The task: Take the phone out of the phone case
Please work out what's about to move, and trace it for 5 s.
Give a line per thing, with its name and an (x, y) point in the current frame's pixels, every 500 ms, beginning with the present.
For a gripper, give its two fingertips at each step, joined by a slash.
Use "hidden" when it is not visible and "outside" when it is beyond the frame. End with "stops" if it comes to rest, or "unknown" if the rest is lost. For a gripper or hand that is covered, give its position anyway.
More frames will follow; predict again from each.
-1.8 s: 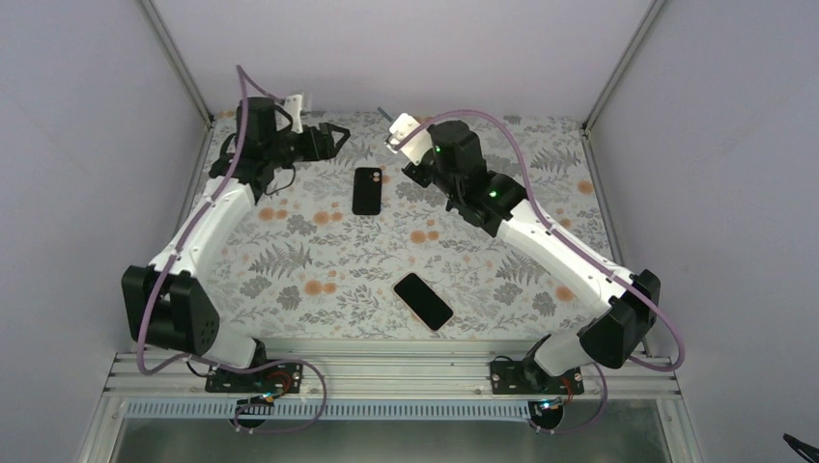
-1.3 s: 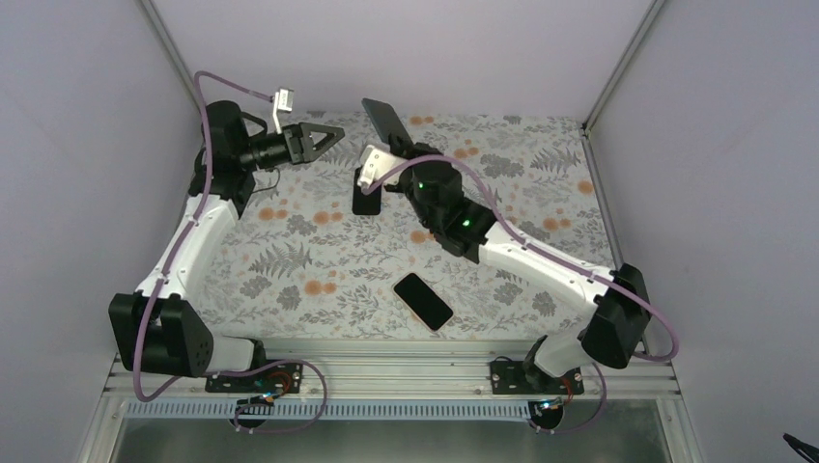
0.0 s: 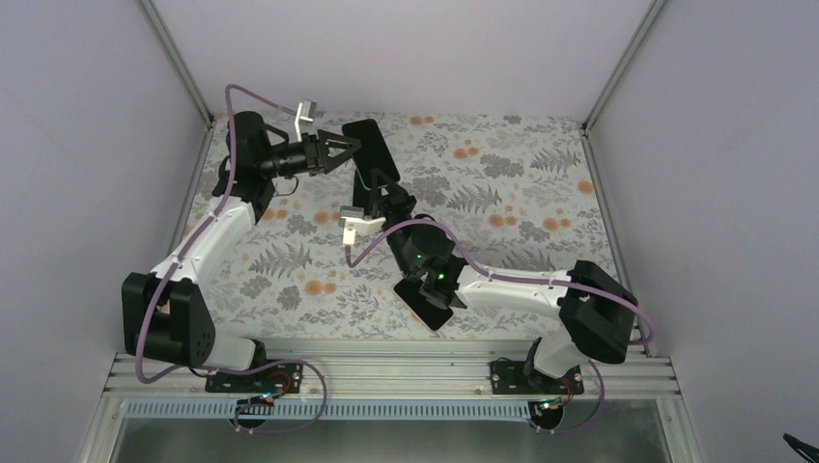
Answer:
dark phone with teal edge: (371, 152) (371, 157) (368, 159) (361, 158) (360, 162) (369, 171) (378, 180) (383, 185) (396, 186) (408, 185) (409, 187)
robot's left gripper: (357, 150)/(359, 144) (363, 151)/(364, 150) (359, 149)/(359, 148) (352, 150)/(353, 149) (351, 152)/(352, 152) (360, 163)/(360, 164) (376, 173)/(376, 174) (380, 171)/(380, 176) (372, 158)/(380, 172) (369, 155)/(382, 168) (371, 156)/(383, 165)
robot's right gripper: (373, 172)/(373, 171) (373, 182)/(373, 179) (375, 194)/(384, 170) (366, 217)/(380, 175) (375, 207)/(397, 163) (395, 184)/(408, 166) (392, 191)/(396, 184) (394, 187)/(394, 186) (406, 182)/(406, 182) (417, 186)/(417, 186) (417, 186)/(418, 187)

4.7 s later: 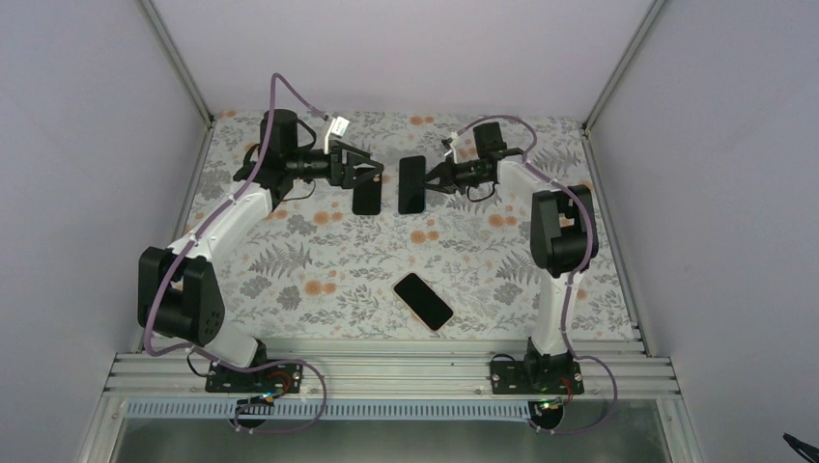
robot's left gripper: (370, 157)/(382, 168) (371, 156)/(384, 165) (374, 158)/(386, 164) (374, 157)/(386, 163) (374, 158)/(386, 163) (374, 158)/(386, 163) (372, 155)/(386, 161) (357, 147)/(374, 158) (308, 144)/(332, 158) (356, 187)/(368, 220) (417, 256)/(400, 293)
robot's right gripper: (419, 184)/(420, 184) (416, 189)/(416, 189) (415, 189)/(416, 191) (416, 189)/(416, 190) (414, 186)/(417, 190) (413, 178)/(421, 193) (412, 173)/(425, 192) (420, 157)/(437, 173) (437, 175)/(461, 176) (454, 204)/(479, 191) (467, 195)/(495, 182)

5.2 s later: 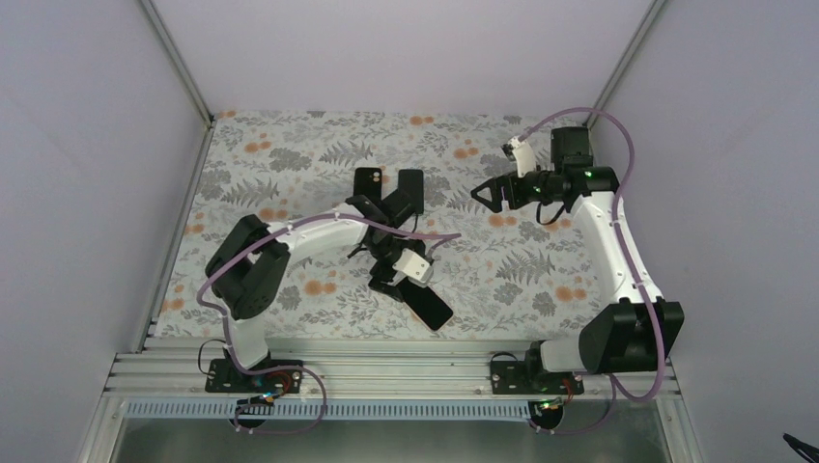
phone in pink case: (422, 301) (422, 301) (422, 301) (419, 300) (408, 282) (412, 227) (409, 170) (406, 136) (407, 132) (411, 130) (415, 131)
robot's left gripper: (423, 268)/(401, 302) (432, 280)/(407, 310) (437, 289)/(411, 317) (424, 288)/(405, 311) (411, 267)/(398, 295) (406, 209)/(408, 243) (393, 142)/(411, 174) (387, 126)/(411, 155) (389, 123)/(414, 150) stops
robot's right gripper: (473, 193)/(501, 182) (483, 192)/(510, 183) (487, 192)/(513, 185) (491, 192)/(516, 185) (496, 180)/(522, 171) (506, 127)/(533, 119) (490, 112)/(509, 113) (440, 122)/(452, 126) (425, 125)/(435, 130) (420, 127)/(426, 131) (419, 131)/(420, 132)

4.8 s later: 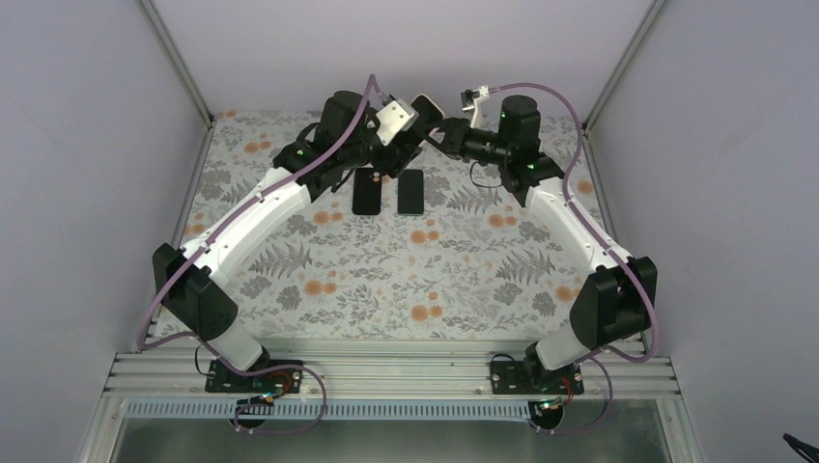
phone in pink case: (413, 130) (418, 132) (422, 148) (427, 164) (426, 173) stops
robot's left gripper: (395, 123)/(420, 150) (393, 123)/(420, 158) (374, 149)/(383, 183) (375, 191)/(374, 214) (382, 193)/(382, 212) (389, 192)/(388, 208) (390, 193)/(389, 208) (391, 193)/(390, 205) stops
robot's right gripper: (418, 131)/(421, 133) (426, 131)/(427, 132) (433, 144)/(434, 144) (439, 164)/(439, 162) stops

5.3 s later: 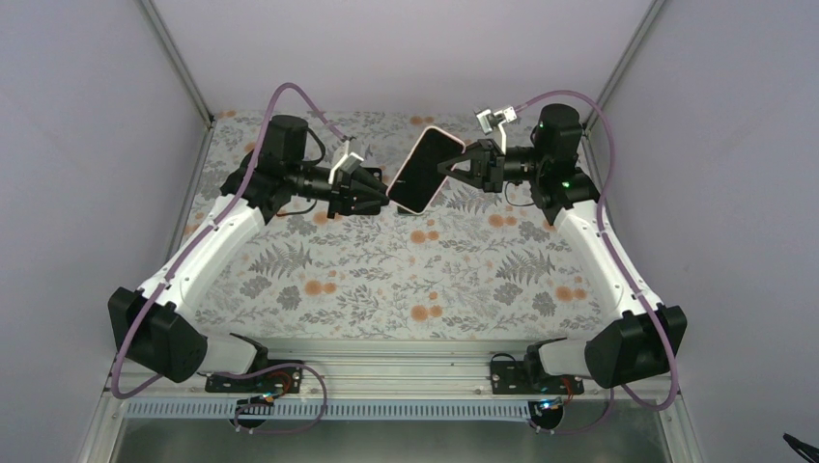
phone in pink case: (426, 170) (424, 186) (419, 199) (406, 210) (397, 213) (394, 209) (394, 204) (405, 196) (423, 179) (432, 172) (433, 172)
robot's left gripper: (387, 190)/(387, 199) (378, 181)/(380, 189) (375, 166)/(375, 185) (398, 179)/(396, 198) (402, 191)/(401, 195) (394, 179)/(393, 182) (391, 173)/(391, 175) (383, 153)/(383, 178) (396, 183)/(391, 212) (400, 188)/(397, 213) (402, 188)/(399, 212)
robot's right gripper: (437, 168)/(437, 166) (437, 186)/(436, 185) (433, 191)/(432, 190) (410, 214)/(410, 211) (407, 213)/(407, 211) (402, 207)/(404, 191) (393, 186)/(393, 185) (411, 173)/(411, 172) (436, 153)/(435, 151) stops

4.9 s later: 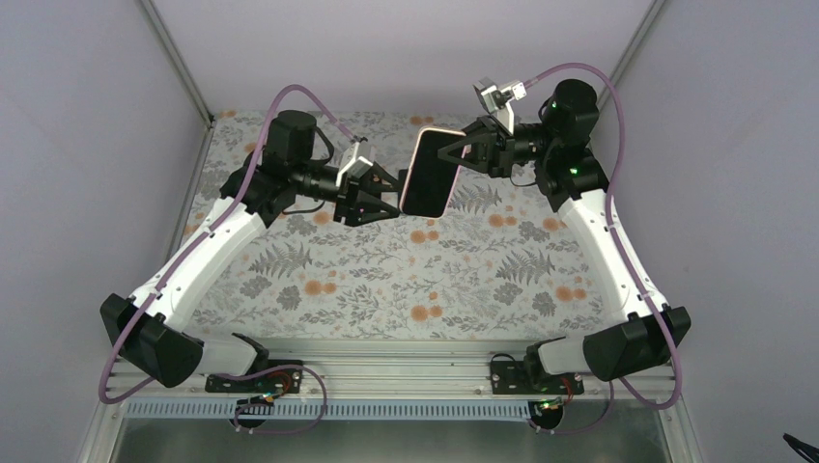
phone in pink case: (433, 173) (433, 172) (428, 173) (423, 176) (414, 181) (407, 180) (395, 169) (379, 157) (371, 162) (366, 165) (365, 164)
robot's left gripper: (402, 188)/(398, 213) (403, 186)/(402, 205) (400, 180)/(402, 192) (403, 181)/(402, 191) (401, 184)/(400, 191) (396, 189)/(396, 190) (384, 176)/(384, 177) (370, 167)/(371, 166) (364, 172)/(365, 170) stops
robot's right gripper: (439, 152)/(438, 150) (440, 151)/(439, 149) (438, 148)/(438, 146) (426, 159)/(426, 157) (415, 165)/(414, 164) (407, 164)/(406, 163) (421, 147)/(416, 143) (421, 135)/(435, 123) (387, 170)/(407, 147) (359, 187)/(377, 161) (359, 193)/(377, 167)

